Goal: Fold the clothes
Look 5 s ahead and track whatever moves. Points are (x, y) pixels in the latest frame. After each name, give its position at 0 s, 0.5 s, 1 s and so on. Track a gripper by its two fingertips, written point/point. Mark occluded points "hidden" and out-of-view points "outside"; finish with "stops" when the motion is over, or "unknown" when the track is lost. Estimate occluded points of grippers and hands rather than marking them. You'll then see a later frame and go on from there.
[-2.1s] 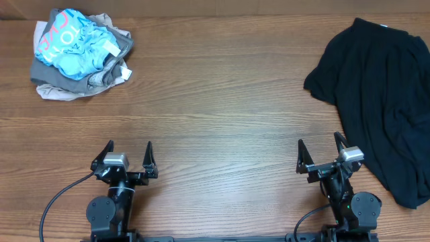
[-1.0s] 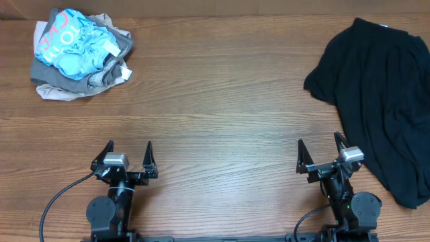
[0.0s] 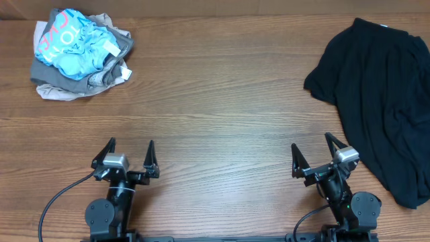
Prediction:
black t-shirt: (380, 101) (380, 101) (380, 101) (380, 101) (380, 101) (380, 101) (380, 101) (379, 100) (375, 97) (322, 110) (293, 119)
robot's left gripper: (115, 139)/(151, 141) (109, 117)/(147, 120) (124, 69)/(157, 71) (144, 79)/(172, 80) (164, 87)/(187, 89) (182, 88)/(206, 97) (181, 87)/(205, 95) (183, 80)/(193, 84) (173, 57)/(182, 59) (125, 48)/(135, 48) (122, 51)/(133, 51)
robot's right gripper: (293, 145)/(325, 134) (314, 136)/(354, 126) (315, 82)/(353, 81) (297, 63)/(328, 64) (398, 73)/(417, 93) (411, 108)/(420, 126) (419, 118)/(421, 123) (410, 97)/(410, 97) (364, 50)/(364, 50) (262, 60)/(262, 60) (213, 86)/(213, 86)

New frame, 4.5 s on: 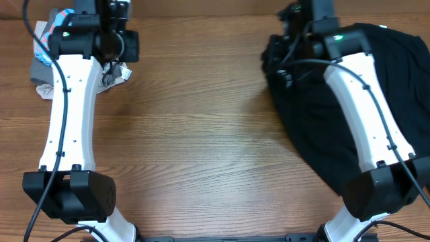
black t-shirt: (322, 110) (293, 119) (264, 128) (246, 133) (246, 133) (246, 133) (246, 133) (246, 133) (246, 133) (247, 131) (248, 123)
robot's left gripper: (125, 48)/(135, 48) (122, 51)/(133, 51) (116, 52)/(128, 51) (123, 42)/(138, 42) (169, 79)/(185, 88) (183, 119)/(197, 130) (183, 140)/(200, 152) (180, 150)/(200, 164) (181, 146)/(197, 155) (190, 145)/(191, 145) (170, 65)/(170, 65)
robot's right gripper: (262, 60)/(262, 60) (213, 86)/(213, 86) (169, 132)/(186, 124) (235, 101)/(261, 101) (276, 120)/(318, 130) (297, 114)/(335, 130) (299, 124)/(334, 140) (298, 120)/(332, 135) (297, 117)/(331, 131) (297, 117)/(331, 131) (292, 130)/(326, 144)

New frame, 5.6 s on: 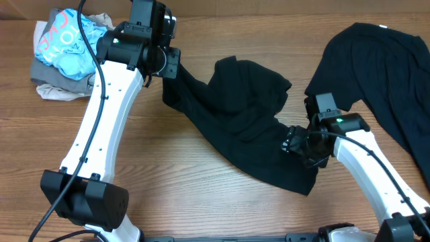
black t-shirt: (247, 121) (247, 121) (248, 99) (246, 94) (241, 126) (235, 134) (229, 111) (226, 101) (226, 104) stops
robot's left gripper: (166, 65)/(166, 65) (166, 66)/(166, 66) (122, 32)/(122, 32) (80, 22)/(81, 22) (38, 58)/(38, 58) (40, 71)/(40, 71) (114, 32)/(114, 32) (136, 14)/(136, 14) (130, 12)/(161, 5) (112, 27)/(150, 20) (106, 49)/(148, 41)
robot's right gripper: (286, 148)/(308, 158) (296, 153)/(297, 153) (336, 100)/(336, 100) (422, 84)/(423, 84) outside (422, 97)/(422, 97) (366, 52)/(366, 52) (322, 35)/(322, 35) (294, 30)/(322, 37) (316, 32)/(353, 39) (328, 60)/(367, 74)

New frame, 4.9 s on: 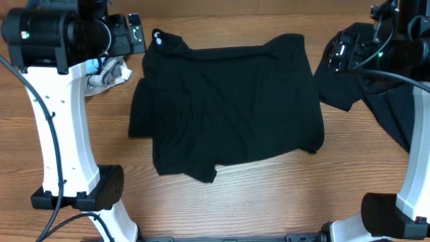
black t-shirt: (226, 105) (226, 105) (226, 105) (226, 102) (226, 97) (226, 97) (223, 103) (219, 112) stops
robot's left gripper: (99, 48)/(142, 39) (105, 81)/(149, 73) (140, 154)/(174, 149) (170, 169)/(172, 169) (162, 111)/(189, 110) (180, 139)/(199, 147) (178, 142)/(178, 142) (164, 192)/(193, 197) (160, 135)/(193, 135) (153, 125)/(186, 121) (153, 125)/(186, 122)
robot's right gripper: (325, 59)/(364, 72) (336, 103)/(375, 123) (306, 127)/(337, 144) (288, 128)/(315, 138) (284, 124)/(311, 134) (284, 120)/(310, 129) (284, 124)/(311, 133) (284, 126)/(313, 136) (291, 136)/(316, 146) (294, 152)/(307, 163) (295, 156)/(305, 166)

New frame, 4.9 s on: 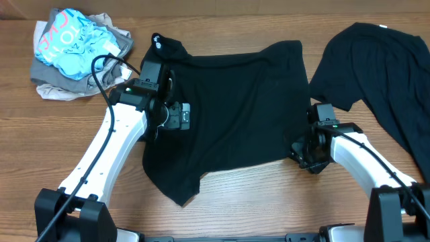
robot's left gripper: (153, 125)/(186, 122) (152, 124)/(185, 122) (148, 130)/(182, 128) (146, 158)/(181, 152) (150, 176)/(182, 166) (156, 196)/(182, 189) (172, 199)/(199, 204) (174, 197)/(181, 198) (173, 180)/(173, 180) (168, 154)/(168, 154) (170, 150)/(170, 150)
robot's right gripper: (294, 154)/(305, 165) (306, 169)/(310, 173) (323, 150)/(339, 165) (313, 146)/(330, 161) (310, 146)/(328, 159) (306, 145)/(325, 157) (306, 145)/(324, 157) (306, 145)/(324, 157) (308, 149)/(323, 159) (301, 153)/(316, 164) (302, 164)/(313, 175)

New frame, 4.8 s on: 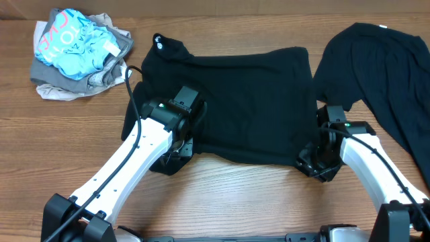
robot's left gripper: (170, 151)/(170, 151) (171, 149)/(171, 149) (165, 155)/(165, 155) (164, 147)/(164, 147) (158, 119)/(158, 119) (159, 111)/(159, 111) (149, 105)/(172, 103) (150, 115)/(178, 118) (167, 119)/(188, 124) (173, 129)/(173, 129) (154, 108)/(155, 108)
robot's right gripper: (300, 165)/(313, 175) (302, 166)/(310, 175) (314, 176)/(314, 177) (316, 164)/(318, 166) (313, 137)/(314, 137) (310, 121)/(310, 121) (303, 115)/(314, 121) (300, 117)/(317, 126) stops

